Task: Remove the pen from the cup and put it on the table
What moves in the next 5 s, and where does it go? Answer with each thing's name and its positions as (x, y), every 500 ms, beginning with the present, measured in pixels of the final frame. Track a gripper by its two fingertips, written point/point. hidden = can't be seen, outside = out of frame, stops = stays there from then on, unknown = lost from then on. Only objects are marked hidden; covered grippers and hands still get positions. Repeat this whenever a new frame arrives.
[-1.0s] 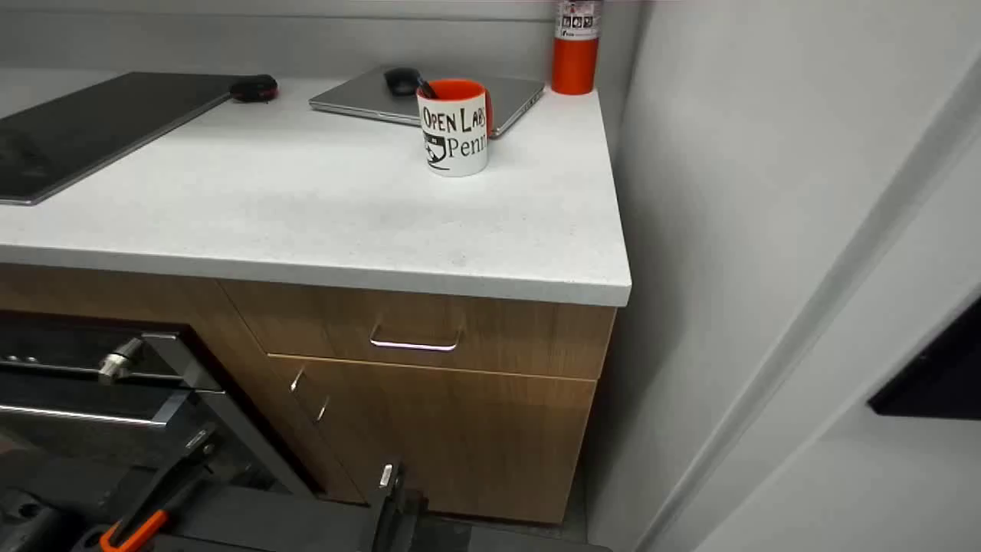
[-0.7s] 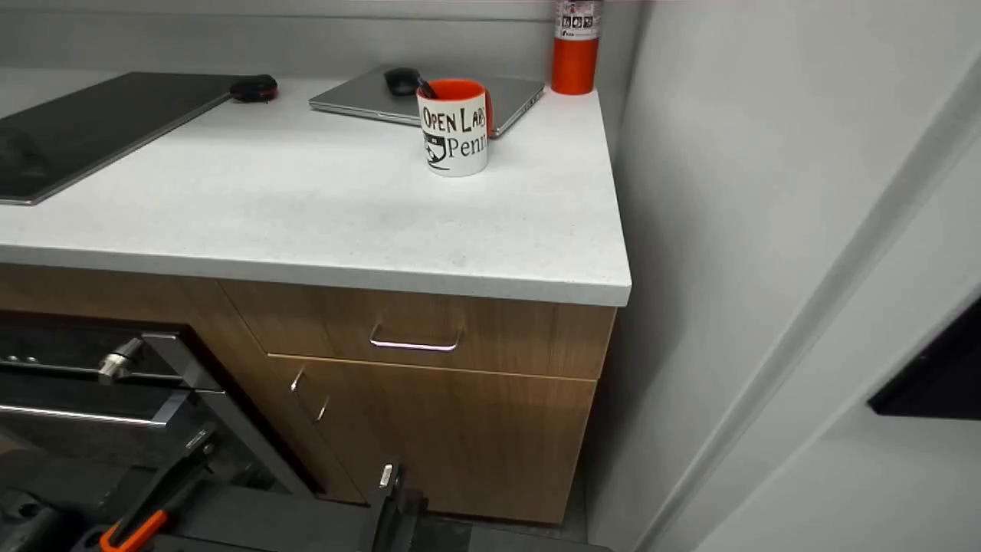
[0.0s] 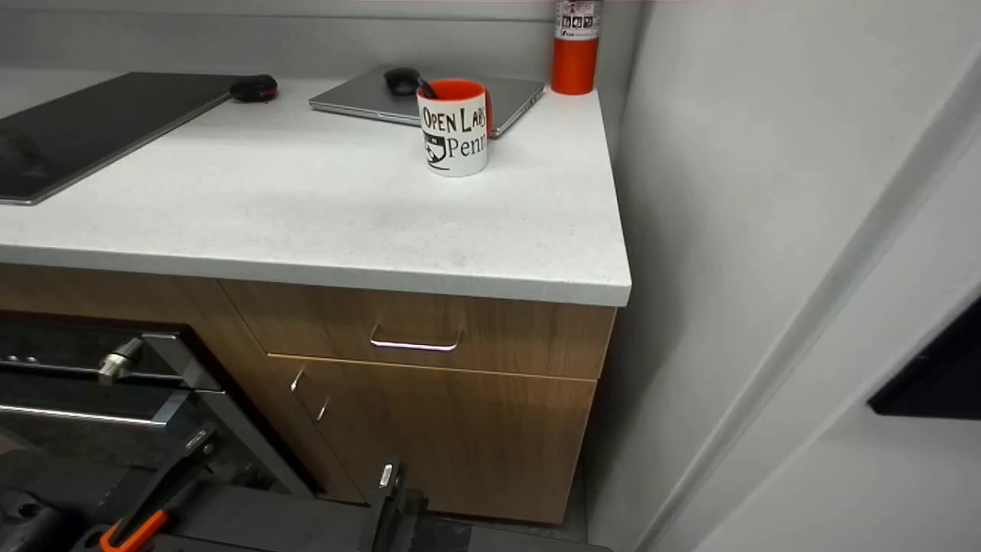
black pen: (441, 118) (441, 118) (441, 118) (441, 118) (441, 118) (441, 118) (441, 118) (441, 118) (441, 116) (440, 110) (448, 55)
black robot gripper: outside (214, 38)/(311, 47) (276, 83)/(353, 92) (336, 87)/(399, 100) (387, 77)/(438, 91) (406, 71)/(452, 85) (400, 69)/(447, 86) (392, 73)/(429, 89) (399, 83)/(418, 91) (407, 82)/(414, 86) (412, 72)/(420, 75)

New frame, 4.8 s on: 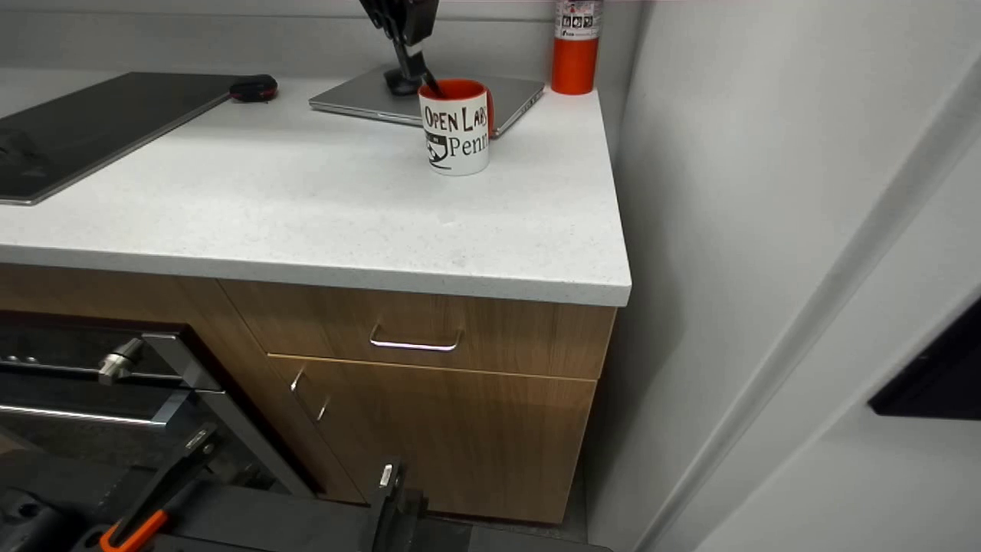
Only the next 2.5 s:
black pen: (440, 97) (458, 0) hidden (259, 23) (300, 88) (339, 149)
black robot gripper: (412, 72)/(420, 75) outside outside outside outside (307, 124)/(319, 127)

